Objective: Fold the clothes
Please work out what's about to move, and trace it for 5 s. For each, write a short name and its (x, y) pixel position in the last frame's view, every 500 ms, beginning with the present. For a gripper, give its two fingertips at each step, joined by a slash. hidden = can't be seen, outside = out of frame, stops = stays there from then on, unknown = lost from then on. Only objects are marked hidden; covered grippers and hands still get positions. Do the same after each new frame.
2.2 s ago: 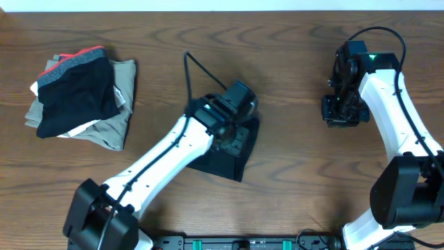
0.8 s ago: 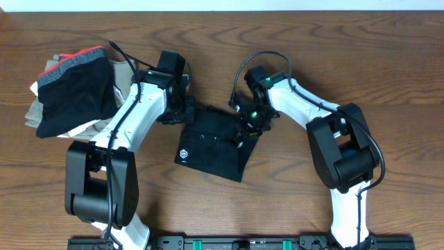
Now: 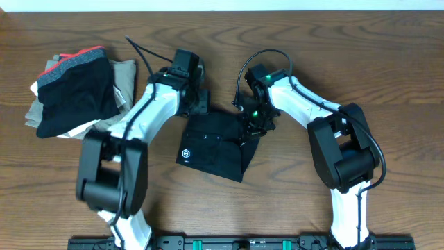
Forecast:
black folded shirt with white logo: (218, 144) (219, 144) (230, 138) (244, 129) (244, 129) (244, 129) (248, 125) (249, 114) stops
robot's left gripper: (192, 107)/(209, 107) (185, 104)/(201, 105) (180, 128)/(192, 128) (178, 144)/(187, 144) (192, 97)/(202, 97) (210, 112)/(219, 113) (204, 124)/(213, 125) (200, 140)/(204, 141) (211, 89)/(215, 90) (223, 113)/(226, 114) (210, 144)/(211, 144)
robot's right gripper: (242, 143)/(245, 142) (243, 143)/(246, 143) (243, 128)/(250, 126) (262, 105)/(271, 101) (263, 96)/(268, 94) (256, 137)/(261, 135) (262, 141)/(270, 139) (268, 117)/(279, 112) (269, 118)/(281, 113) (269, 119)/(281, 113) (270, 117)/(284, 110)

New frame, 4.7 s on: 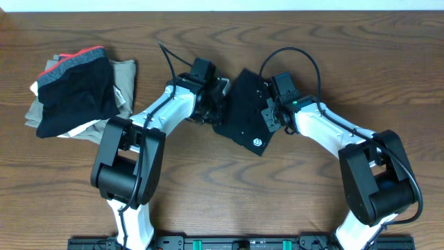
black folded shirt with white logo: (247, 112) (250, 112) (250, 112) (250, 112) (251, 113) (226, 107) (183, 95) (139, 83) (123, 78) (132, 78) (150, 79)
robot's left gripper: (223, 121)/(224, 121) (208, 147)/(208, 147) (210, 112)/(224, 116) (222, 113)/(236, 116) (229, 120)/(241, 121) (229, 126)/(230, 126) (152, 103)/(154, 103) (107, 74)/(109, 75) (104, 67)/(106, 67) (109, 68)/(111, 68) (123, 72)/(124, 72)
robot's right gripper: (269, 119)/(282, 113) (271, 116)/(286, 109) (272, 117)/(287, 108) (272, 117)/(287, 108) (272, 117)/(287, 109) (274, 119)/(289, 111) (289, 96)/(311, 86) (293, 104)/(316, 94) stops

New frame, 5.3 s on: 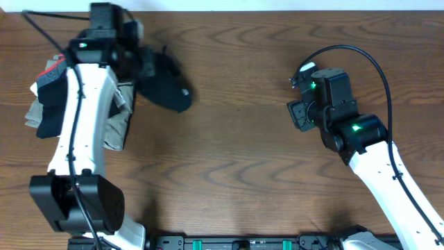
black folded shirt with white logo: (162, 80) (198, 98) (207, 131) (205, 143) (204, 143) (204, 143) (206, 140) (210, 135) (165, 115) (121, 94) (83, 80)
robot's left gripper: (148, 67)/(149, 67) (190, 76)/(192, 76) (192, 156)/(193, 155) (186, 162)/(194, 159) (165, 161)/(195, 148) (166, 165)/(194, 148) (176, 160)/(200, 141) (195, 146)/(197, 144) (166, 144)/(168, 143) (110, 64)/(113, 63) (73, 71)/(76, 70)
robot's right gripper: (293, 104)/(316, 94) (293, 105)/(316, 95) (293, 106)/(316, 95) (267, 114)/(274, 110) (229, 135)/(234, 130) (224, 145)/(228, 141) (224, 147)/(228, 143) (224, 148)/(229, 144) (246, 134)/(252, 130) (276, 119)/(284, 116) (277, 120)/(284, 117)

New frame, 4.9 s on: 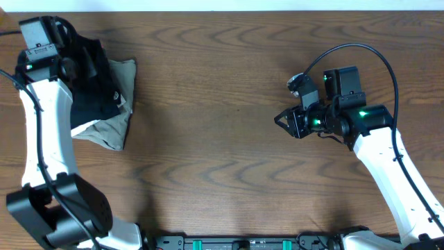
black folded shirt with white logo: (85, 78) (75, 88) (77, 97) (74, 98) (72, 98) (84, 92) (87, 90) stops
stack of folded grey and navy clothes: (83, 97) (83, 97) (83, 97) (83, 97) (83, 97) (96, 91) (101, 88) stops
robot's left gripper: (76, 66)/(78, 65) (50, 92)/(53, 90) (37, 124)/(60, 97) (18, 92)/(42, 62) (33, 91)/(46, 60) (66, 96)/(67, 71) (67, 79)/(74, 56) (97, 68)/(130, 59) (139, 69)/(179, 74) (126, 94)/(169, 97) (127, 138)/(167, 140)
robot's right gripper: (277, 120)/(284, 117) (279, 123)/(287, 120) (280, 123)/(288, 120) (281, 125)/(290, 122) (282, 126)/(291, 122) (283, 127)/(292, 123) (283, 127)/(293, 123) (275, 121)/(303, 109) (287, 95)/(321, 86) (317, 109)/(359, 103) (329, 154)/(370, 152)

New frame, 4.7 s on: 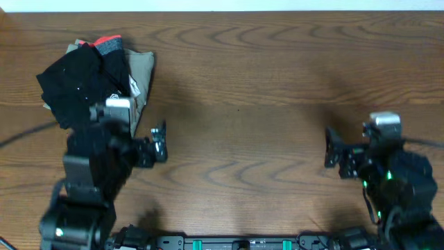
robot's left gripper: (122, 118)/(165, 121) (127, 143)/(167, 145) (127, 143)/(167, 145) (127, 144)/(167, 145) (128, 144)/(167, 145) (128, 144)/(167, 145) (128, 144)/(167, 145) (123, 150)/(163, 151) (122, 163)/(159, 163) (115, 142)/(153, 140) (116, 142)/(153, 141)
robot's right gripper: (328, 129)/(371, 126) (328, 168)/(369, 166) (330, 173)/(371, 171) (341, 176)/(382, 178) (328, 136)/(367, 135) (323, 139)/(361, 139) stops

